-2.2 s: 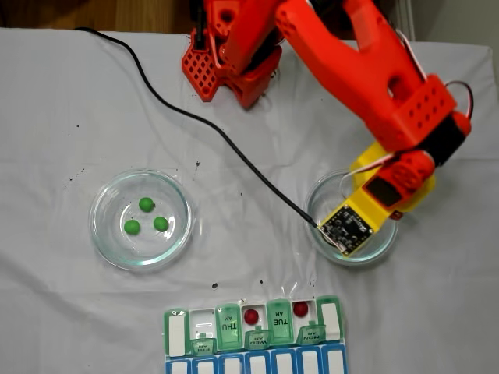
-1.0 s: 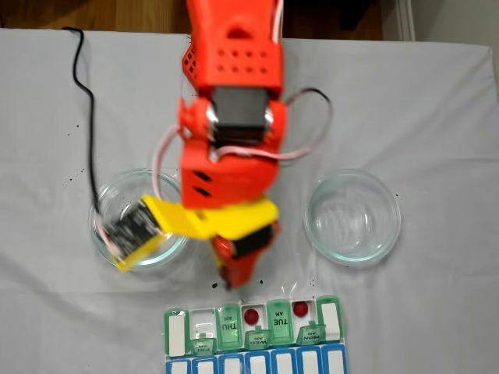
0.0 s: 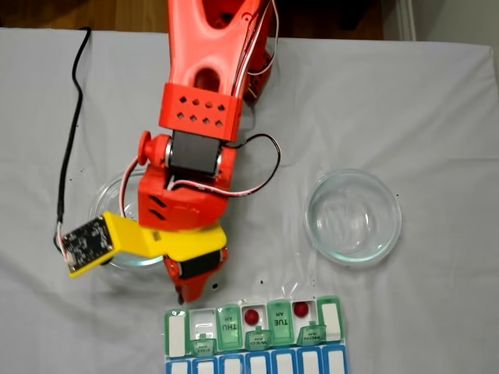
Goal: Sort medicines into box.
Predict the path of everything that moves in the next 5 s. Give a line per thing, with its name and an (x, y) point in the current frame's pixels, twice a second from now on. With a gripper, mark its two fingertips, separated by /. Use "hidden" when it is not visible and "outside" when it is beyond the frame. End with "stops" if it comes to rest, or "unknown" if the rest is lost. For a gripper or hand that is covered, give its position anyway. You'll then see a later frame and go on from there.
red round pill: (181, 288) (192, 311) hidden hidden hidden (203, 321) stops
gripper: (183, 287)/(186, 296) (192, 313)/(196, 322) (201, 318)/(205, 327) (200, 318)/(210, 340) (166, 272)/(166, 272) (145, 221)/(146, 221) (157, 212)/(167, 229) (151, 225)/(162, 245) (156, 218)/(164, 232) (161, 224)/(167, 235) (166, 219)/(172, 230)

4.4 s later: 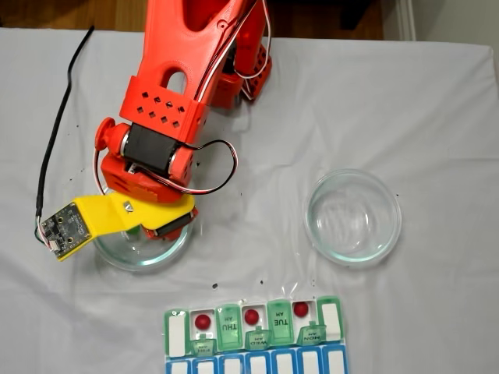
green round pill: hidden hidden hidden hidden hidden hidden hidden (263, 287) (309, 305) (305, 307) (300, 301)
gripper: (161, 223)/(168, 234) (165, 220)/(172, 231) (165, 221)/(172, 233) (162, 227)/(170, 240) (161, 230)/(169, 243) (160, 232)/(164, 239) (153, 246)/(157, 254) (271, 307)/(276, 315) (310, 307)/(317, 314) (305, 310)/(311, 318) (296, 294)/(302, 300)

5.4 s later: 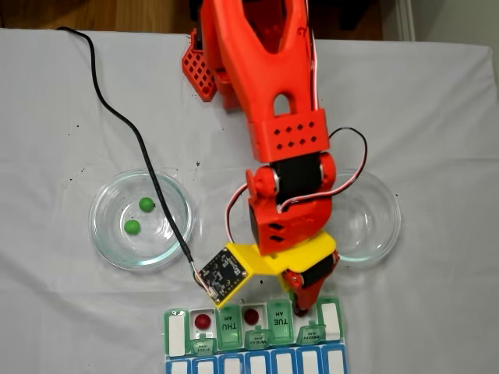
green round pill: (296, 297) (299, 304) (302, 308) (300, 318) (299, 323) stops
gripper: (293, 297)/(299, 304) (300, 307)/(306, 313) (303, 312)/(309, 319) (304, 314)/(318, 329) (282, 288)/(285, 291) (217, 239)/(217, 239) (165, 218)/(166, 218) (144, 210)/(148, 214) (138, 203)/(150, 214) (135, 201)/(148, 213) (135, 197)/(149, 209)

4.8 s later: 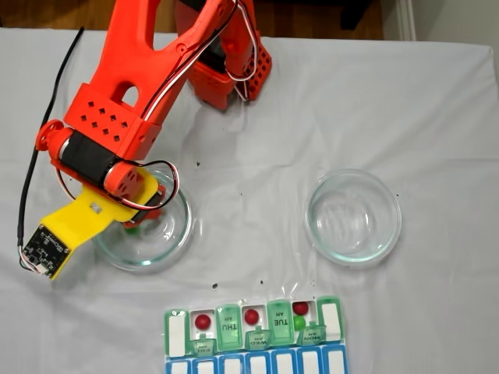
green round pill: hidden hidden hidden hidden hidden hidden (218, 272) (233, 281) (246, 300) (249, 317) (250, 325)
gripper: (136, 199)/(148, 210) (139, 194)/(153, 205) (140, 193)/(155, 204) (143, 193)/(157, 203) (143, 195)/(149, 200) (143, 197)/(149, 203) (180, 252)/(186, 258) (241, 290)/(245, 296) (247, 297)/(252, 304) (249, 318)/(253, 326) (252, 325)/(259, 335)

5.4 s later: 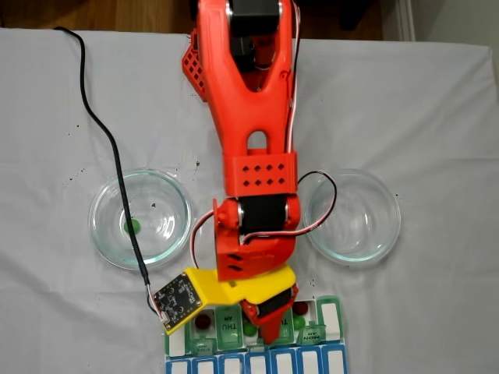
gripper: (252, 320)/(265, 342) (196, 272)/(196, 273) (148, 199)/(148, 199) (143, 215)/(147, 223) (141, 224)/(150, 238) (127, 220)/(137, 234) (124, 224)/(135, 236) (128, 222)/(139, 234) (124, 226)/(135, 239) (126, 227)/(134, 235) (132, 224)/(138, 230)

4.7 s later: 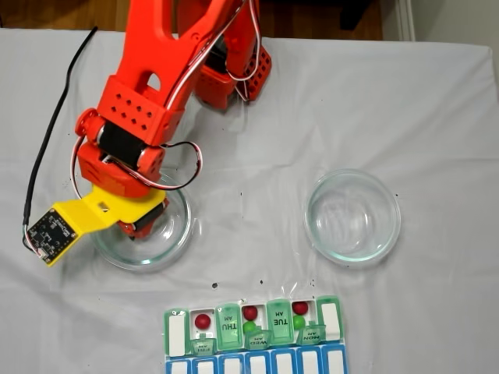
green round pill: hidden hidden (160, 217) hidden hidden hidden hidden hidden (207, 331) stops
gripper: (126, 227)/(132, 233) (146, 216)/(151, 222) (164, 233)/(169, 239) (185, 283)/(187, 291) (194, 313)/(195, 321) (200, 324)/(202, 332) (199, 331)/(204, 347) (199, 324)/(206, 349) (207, 304)/(208, 304) (278, 311)/(278, 311) (304, 326)/(304, 326)

